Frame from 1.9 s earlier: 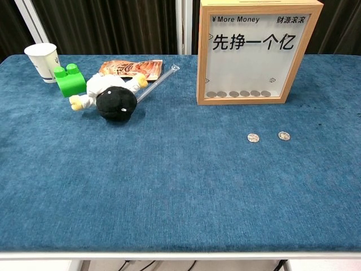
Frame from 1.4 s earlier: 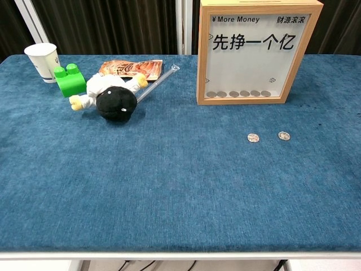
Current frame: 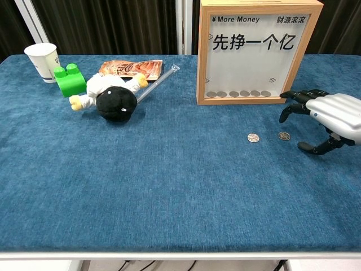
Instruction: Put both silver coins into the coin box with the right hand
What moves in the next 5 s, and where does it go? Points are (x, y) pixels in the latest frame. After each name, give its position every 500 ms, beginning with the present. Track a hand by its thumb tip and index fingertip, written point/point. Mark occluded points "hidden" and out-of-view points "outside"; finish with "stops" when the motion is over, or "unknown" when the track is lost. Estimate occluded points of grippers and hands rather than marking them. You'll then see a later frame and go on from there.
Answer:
right hand: (299, 145)/(281, 121) (296, 146)/(281, 128) (295, 146)/(281, 131) (294, 145)/(281, 133) (293, 142)/(281, 134) (291, 138)/(284, 133) (289, 138)/(283, 134) (287, 141)/(279, 134) (285, 143)/(275, 132) (284, 143)/(277, 135) (283, 144)/(281, 140)

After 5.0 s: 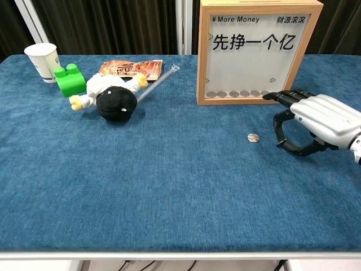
silver coin: (281, 142) (311, 100) hidden hidden hidden (258, 0) (249, 41) (236, 74) (227, 93) stops
right hand: (283, 144)/(281, 140) (313, 102)/(310, 97) outside outside (263, 0)/(257, 0) (263, 1)/(257, 0) (263, 2)/(253, 0) outside outside (310, 115)/(278, 63) (279, 142)/(254, 113)

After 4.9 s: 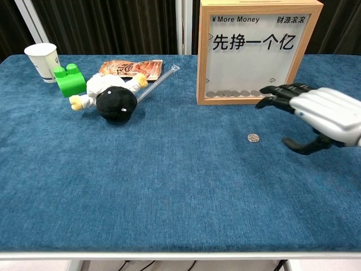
right hand: (284, 141)/(257, 107) (267, 144)/(249, 125) (262, 145)/(248, 130) (263, 146)/(249, 133) (263, 147)/(250, 135) (262, 144)/(251, 136) (260, 140)/(255, 137) (262, 140)/(257, 138) (262, 141)/(258, 138) (261, 142)/(257, 138) (259, 143)/(254, 139)

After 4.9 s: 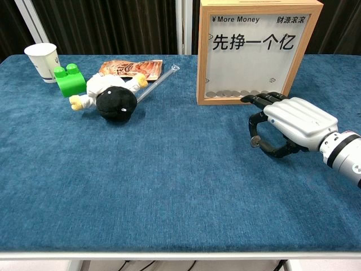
silver coin: (255, 141) (255, 143) (256, 137) (272, 97) hidden hidden hidden (271, 0) stops
right hand: (259, 142)/(254, 138) (258, 144)/(254, 140) (258, 138)/(254, 135) (275, 99)/(270, 93) outside outside outside (275, 0)/(267, 0) stops

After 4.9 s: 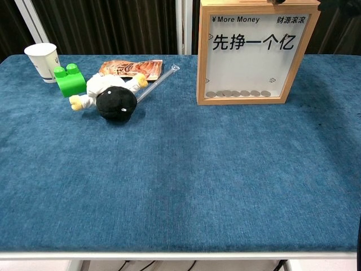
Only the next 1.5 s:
silver coin: (274, 1) (271, 2) (258, 56) (249, 93)

